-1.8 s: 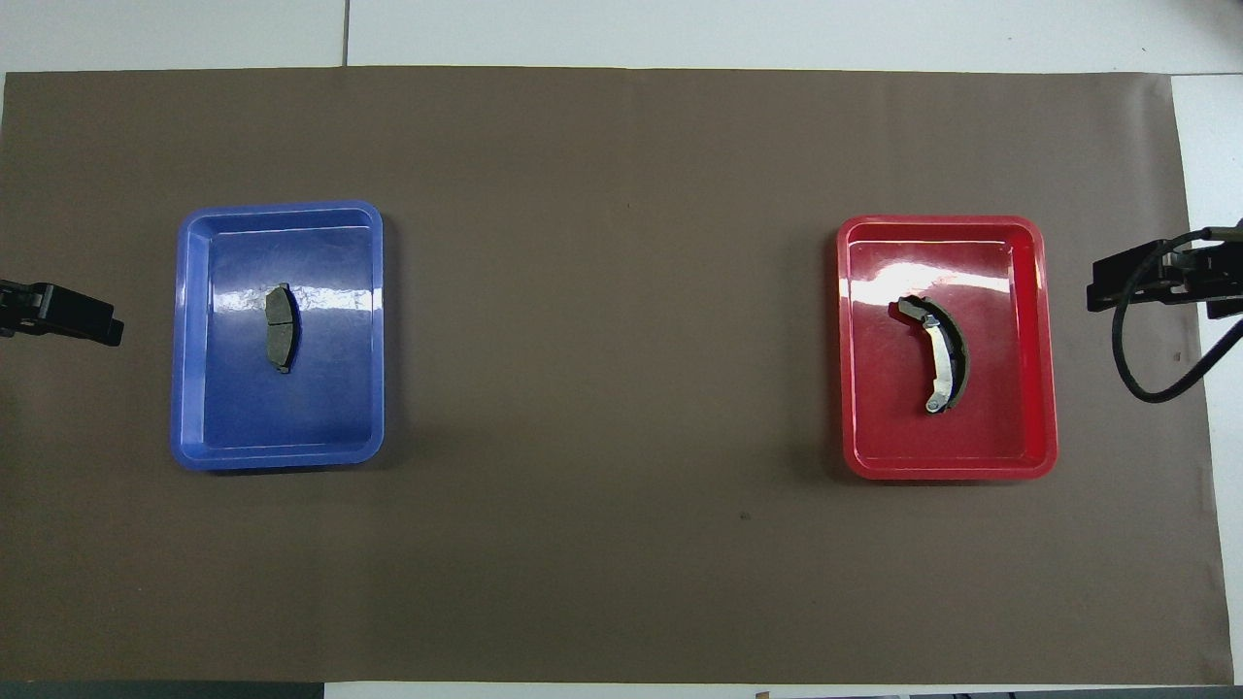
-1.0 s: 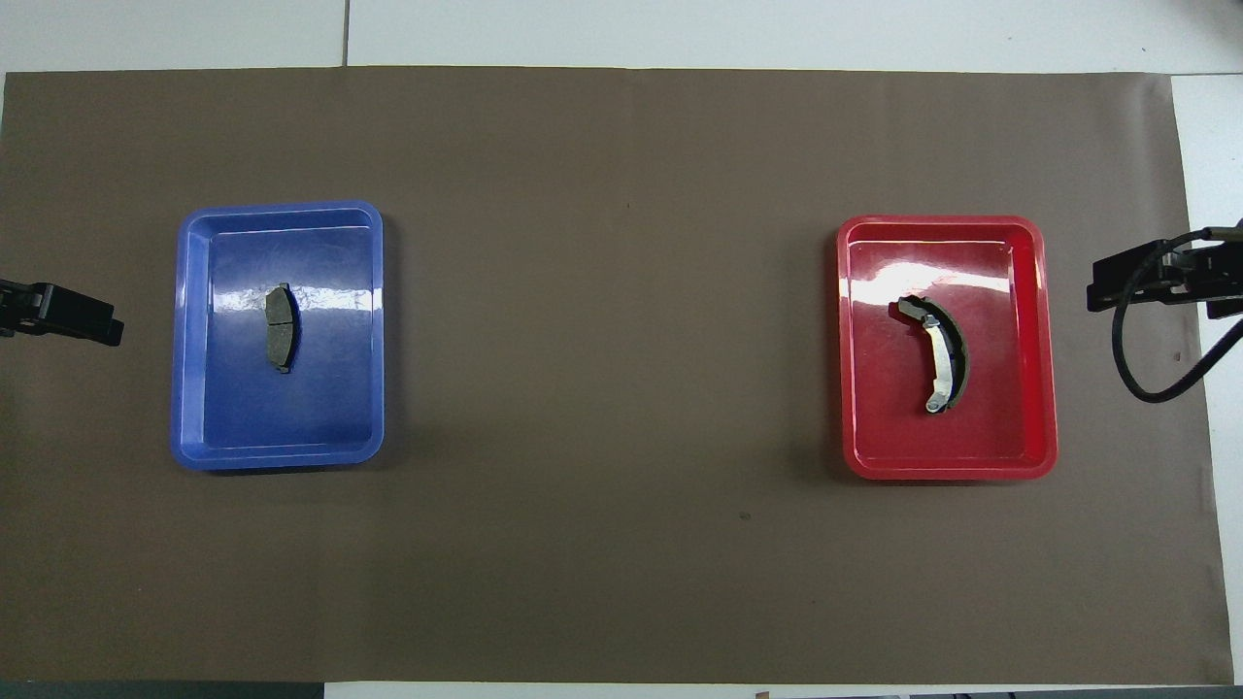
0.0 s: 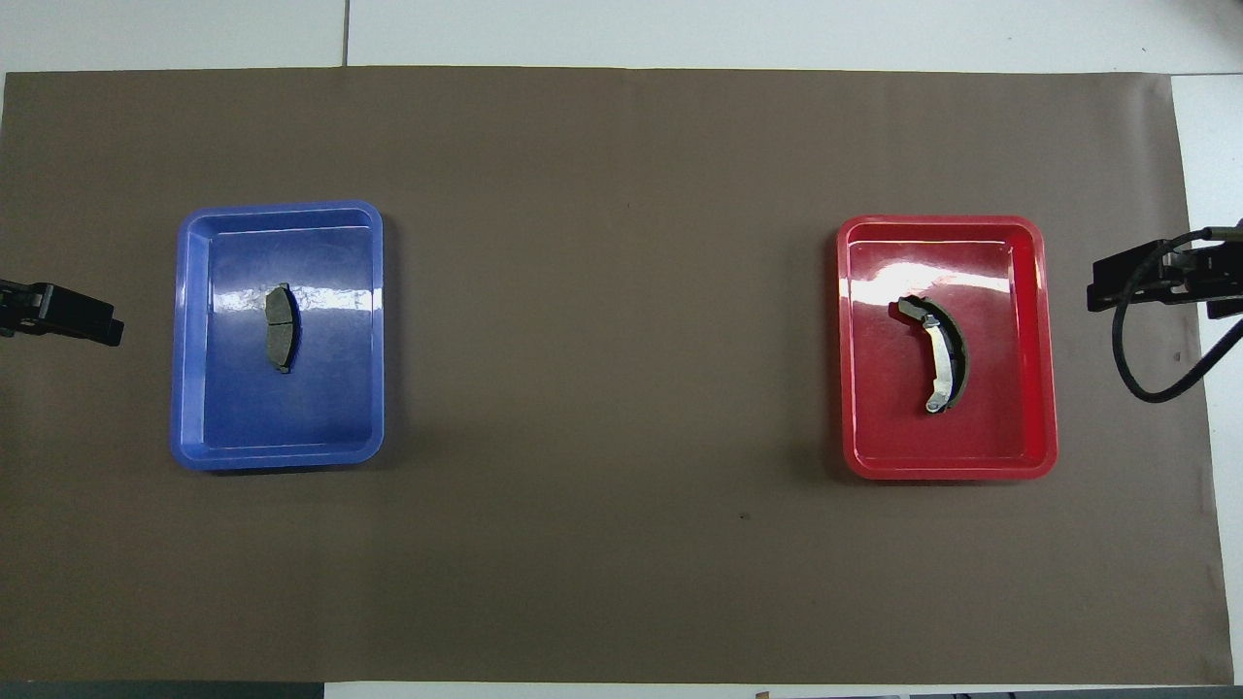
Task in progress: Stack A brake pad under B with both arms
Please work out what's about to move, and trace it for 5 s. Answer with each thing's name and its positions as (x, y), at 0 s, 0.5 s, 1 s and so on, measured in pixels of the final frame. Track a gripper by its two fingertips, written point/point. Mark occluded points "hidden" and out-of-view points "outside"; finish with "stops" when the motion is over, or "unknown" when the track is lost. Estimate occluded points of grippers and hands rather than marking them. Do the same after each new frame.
small dark grey brake pad: (282, 328) (282, 328) (282, 328) (282, 328) (282, 328) (283, 328) (339, 301) (510, 327) (560, 330) (598, 330) (598, 330)
curved black and silver brake shoe: (940, 351) (940, 351) (940, 351) (940, 351) (940, 351) (940, 351) (940, 351) (935, 351) (934, 335) (932, 316) (801, 308)
robot's left gripper: (98, 326)/outside (98, 326)/outside (156, 296)/(64, 289) (261, 298)/(189, 291) (303, 325)/(237, 319) (288, 330)/(260, 328) (326, 298)/(295, 296) (524, 330)/(495, 329) (606, 333)/(578, 332) (610, 317)/(541, 316) (439, 284)/(358, 283)
robot's right gripper: (1211, 303)/(1097, 297) (1211, 303)/(1097, 297) (1212, 303)/(1098, 297) (1196, 294)/(1085, 288) (1054, 309)/(970, 308) (987, 338)/(917, 346) (973, 346)/(908, 355) (957, 348)/(920, 353) (966, 346)/(935, 349) (951, 317)/(917, 319) (837, 304)/(803, 309)

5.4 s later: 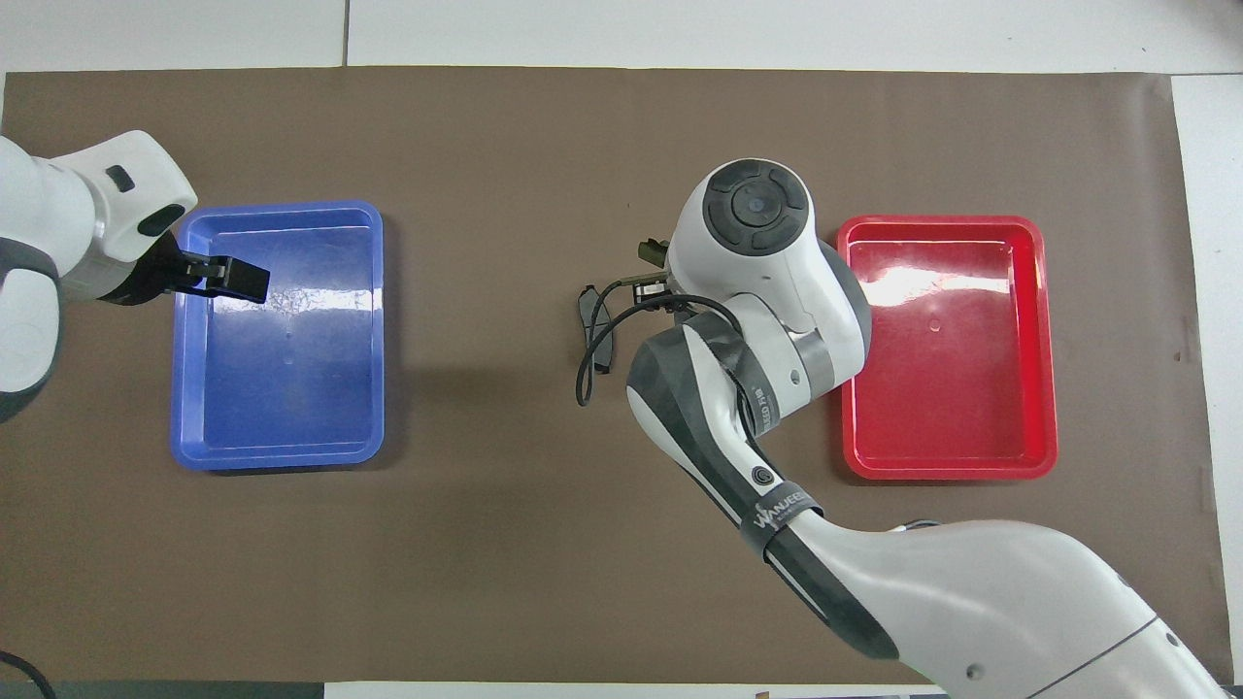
curved black and silver brake shoe: (684, 301) (628, 313) (603, 318) stops
robot's left gripper: (247, 283)/(157, 275) (124, 291)/(20, 292) (88, 309)/outside stops
robot's right gripper: (705, 300)/(672, 303) (649, 306)/(618, 310) (624, 310)/(594, 316) (627, 305)/(597, 311) (628, 311)/(599, 316) (630, 313)/(598, 319) (659, 298)/(591, 306) (863, 220)/(781, 208) (1085, 235)/(990, 213) outside/(1151, 294) (1238, 328)/(1124, 313)

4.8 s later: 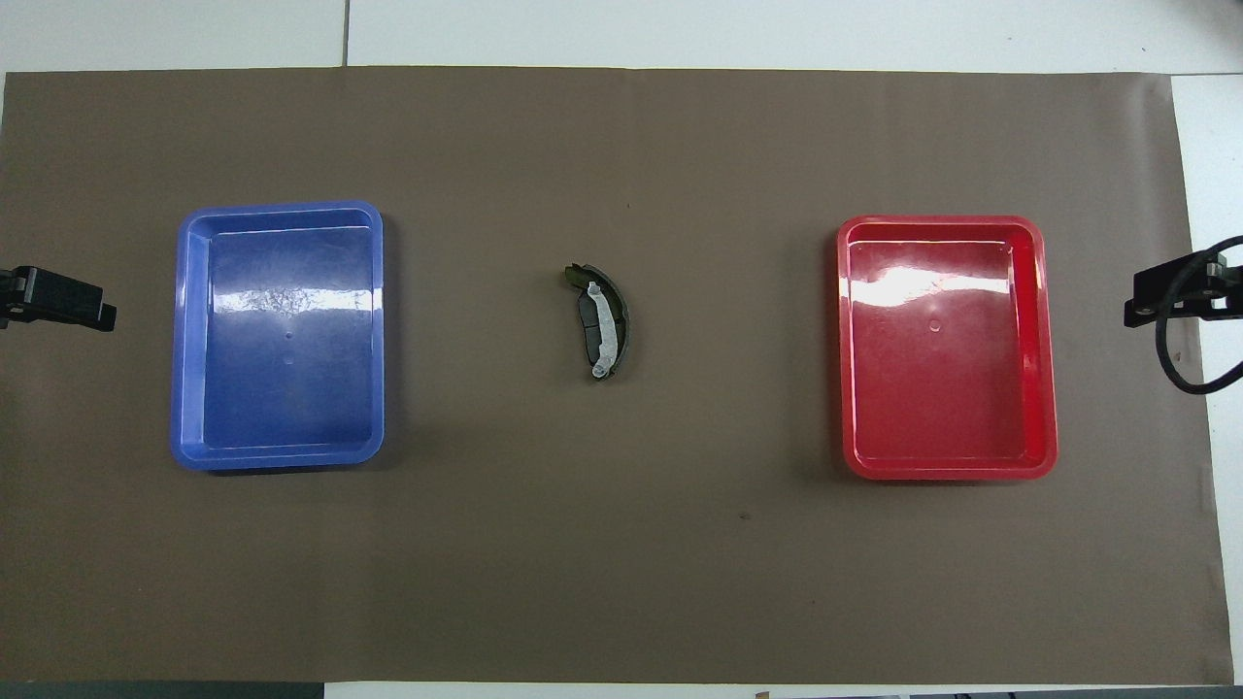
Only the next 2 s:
robot's right gripper: outside/(1136, 313) (1229, 326)/(1114, 311) stops

